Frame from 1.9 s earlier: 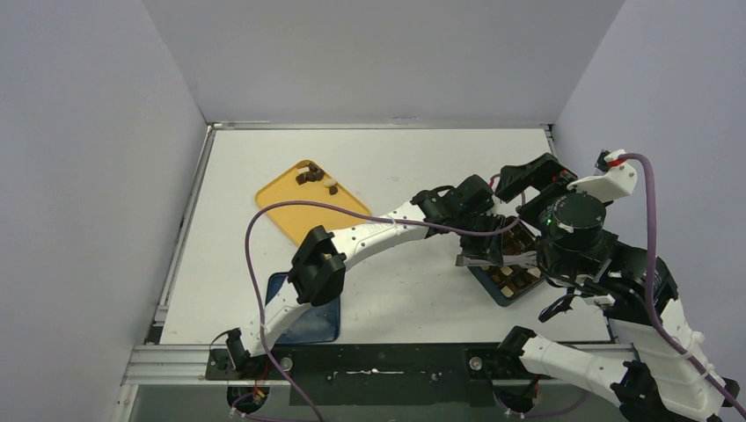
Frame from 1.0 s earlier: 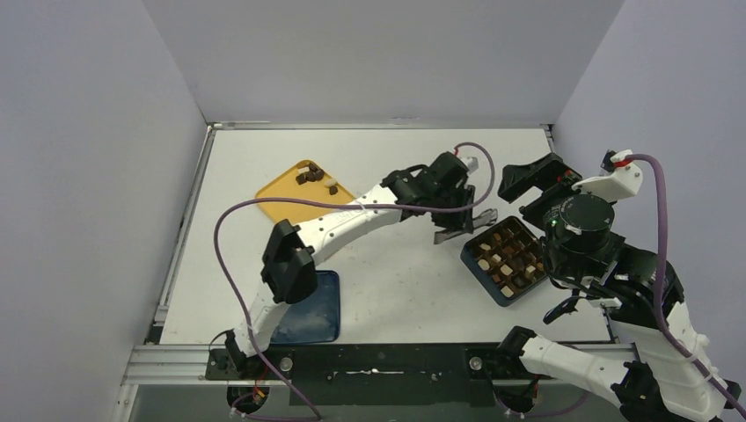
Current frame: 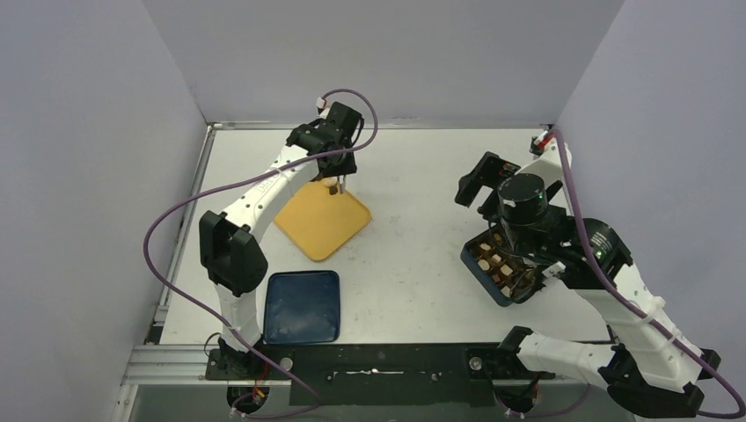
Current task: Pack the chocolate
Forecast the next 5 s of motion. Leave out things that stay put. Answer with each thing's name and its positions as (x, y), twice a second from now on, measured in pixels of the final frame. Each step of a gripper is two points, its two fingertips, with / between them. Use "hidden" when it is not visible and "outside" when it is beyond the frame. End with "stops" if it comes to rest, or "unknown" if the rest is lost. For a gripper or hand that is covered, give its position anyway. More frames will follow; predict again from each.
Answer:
metal tongs: (342, 177) (336, 182) (331, 188) (331, 190) (330, 194) (330, 199) (328, 200) (328, 203) (339, 211) (353, 219) (353, 223)
dark round chocolate: (333, 189) hidden hidden hidden hidden hidden hidden hidden (360, 219) hidden hidden
robot's left gripper: (339, 174)/(346, 172) (330, 187)/(338, 186) (327, 192)/(336, 191) (328, 198)/(337, 197) (327, 197)/(336, 196) (326, 202)/(335, 200) (325, 203)/(332, 202) (326, 204)/(331, 203) (334, 210)/(341, 209) (355, 227)/(364, 226) (351, 226)/(361, 226)

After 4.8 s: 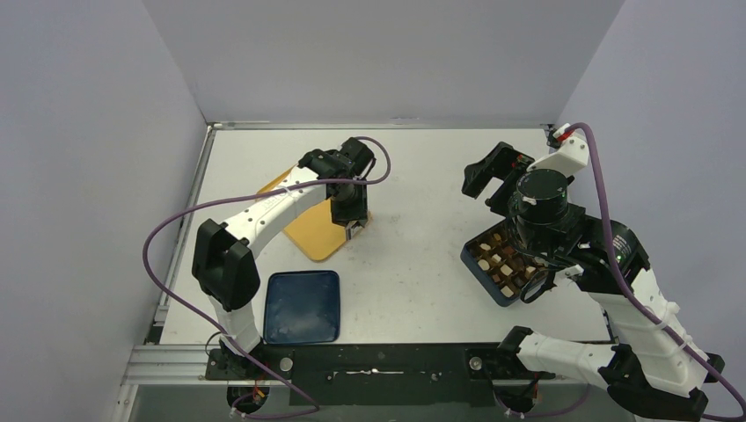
metal tongs: (354, 220) (351, 226) (355, 221) (361, 212) (366, 204) (404, 215) (451, 232) (499, 250) (490, 237) (477, 222) (452, 207)
robot's left gripper: (352, 226)/(361, 225) (349, 229)/(359, 229) (348, 232)/(357, 231) (349, 225)/(356, 224) (357, 210)/(363, 209) (414, 203)/(420, 202) (485, 234)/(491, 235) (499, 253)/(505, 254) (497, 258)/(505, 259) (497, 251)/(504, 252) (452, 205)/(460, 205)
robot's right gripper: (470, 168)/(508, 184) (470, 168)/(509, 184) (469, 166)/(508, 182) (468, 165)/(507, 181) (473, 161)/(512, 178) (496, 149)/(535, 169) (510, 159)/(550, 179) (523, 163)/(563, 184) (526, 164)/(565, 185) (526, 164)/(565, 186) (515, 164)/(554, 185)

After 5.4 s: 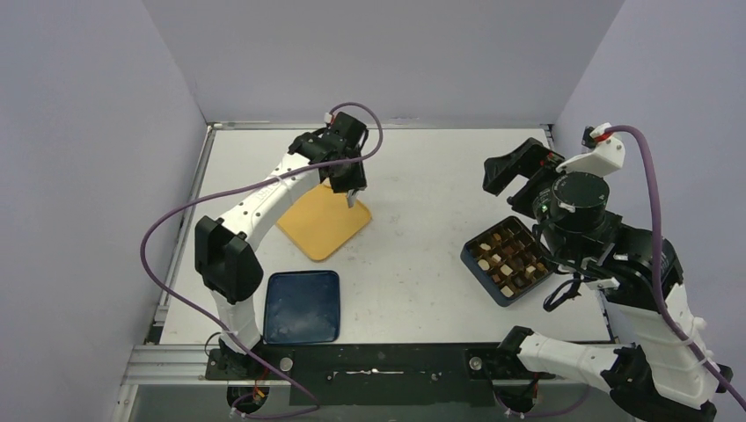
metal tongs: (352, 189) (327, 196) (322, 192) (322, 193) (322, 194) (322, 195) (354, 196) (388, 198) (422, 199) (475, 229) (497, 244)
robot's left gripper: (354, 190)/(362, 189) (323, 204)/(333, 202) (319, 199)/(330, 197) (321, 197)/(332, 194) (322, 197)/(330, 195) (321, 198)/(329, 197) (321, 196)/(329, 194) (335, 190)/(342, 188) (416, 200)/(423, 200) (480, 238)/(488, 239) (493, 247)/(500, 248)
robot's right gripper: (487, 160)/(526, 178) (477, 154)/(518, 170) (477, 152)/(518, 168) (478, 152)/(519, 167) (477, 151)/(518, 167) (473, 150)/(513, 165) (462, 149)/(502, 163) (465, 146)/(505, 162) (479, 140)/(519, 158) (505, 137)/(545, 157) (516, 137)/(555, 157)

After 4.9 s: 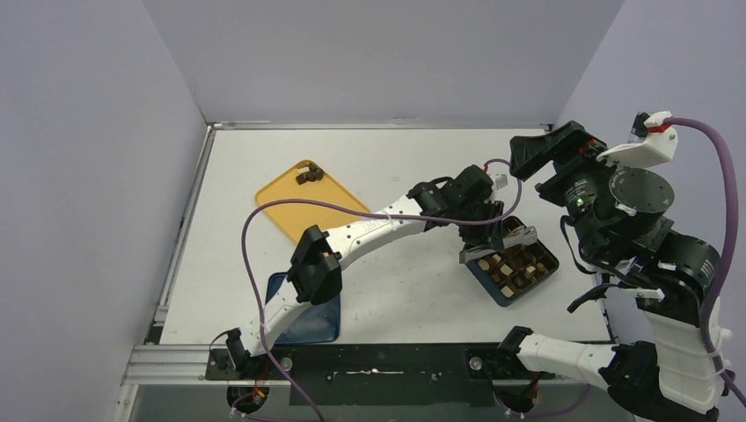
metal tongs: (498, 245) (496, 242) (495, 242) (494, 240) (493, 238) (494, 237) (489, 230) (437, 209) (358, 181) (321, 173) (303, 171)
robot's left gripper: (493, 248)/(500, 249) (492, 246)/(499, 247) (490, 246)/(499, 247) (488, 249)/(497, 250) (486, 241)/(496, 242) (487, 240)/(497, 241) (485, 237)/(494, 238) (445, 196)/(454, 196) (354, 181)/(363, 178) (320, 182)/(329, 179) (296, 178)/(305, 175)
robot's right gripper: (514, 138)/(553, 158) (512, 135)/(552, 155) (512, 135)/(553, 155) (516, 135)/(556, 154) (520, 134)/(559, 154) (523, 133)/(562, 154) (523, 133)/(562, 154) (510, 145)/(548, 166) (478, 153)/(519, 170) (462, 157)/(505, 168) (461, 158)/(505, 168)

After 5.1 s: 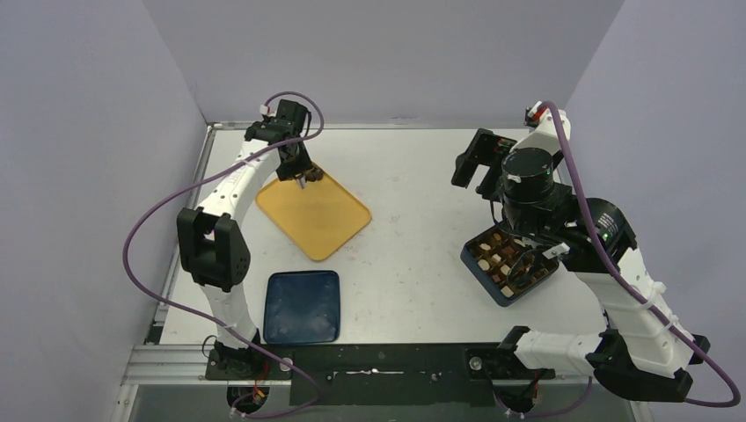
metal tongs: (298, 170) (300, 176) (303, 182) (303, 186) (302, 189) (301, 196) (300, 198) (306, 191) (351, 178) (432, 193) (480, 215)
robot's left gripper: (294, 177)/(303, 174) (297, 183)/(306, 180) (300, 190)/(309, 187) (298, 190)/(307, 186) (299, 192)/(309, 188) (300, 198)/(307, 195) (301, 202)/(307, 200) (306, 199)/(312, 197) (350, 182)/(356, 180) (428, 198)/(434, 196) (478, 219)/(483, 218)
robot's right gripper: (461, 158)/(505, 168) (462, 156)/(506, 168) (464, 156)/(507, 167) (467, 154)/(510, 167) (471, 153)/(514, 167) (473, 149)/(515, 164) (476, 148)/(518, 164) (476, 149)/(518, 164) (479, 145)/(521, 161) (498, 145)/(539, 163) (507, 149)/(549, 168)

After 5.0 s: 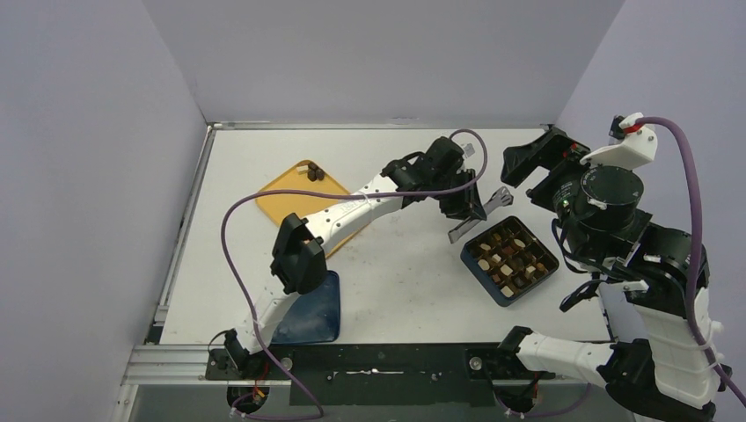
metal tongs: (480, 216) (487, 230) (490, 231) (488, 233) (488, 232) (486, 230) stops
robot's left gripper: (478, 219)/(484, 218) (485, 235)/(490, 234) (487, 236)/(493, 235) (485, 238)/(492, 237) (485, 237)/(493, 236) (482, 235)/(490, 233) (482, 232)/(490, 231) (480, 232)/(488, 232) stops
robot's right gripper: (507, 149)/(549, 168) (516, 150)/(557, 170) (522, 150)/(563, 171) (526, 150)/(567, 171) (527, 151)/(568, 172) (529, 151)/(570, 173) stops

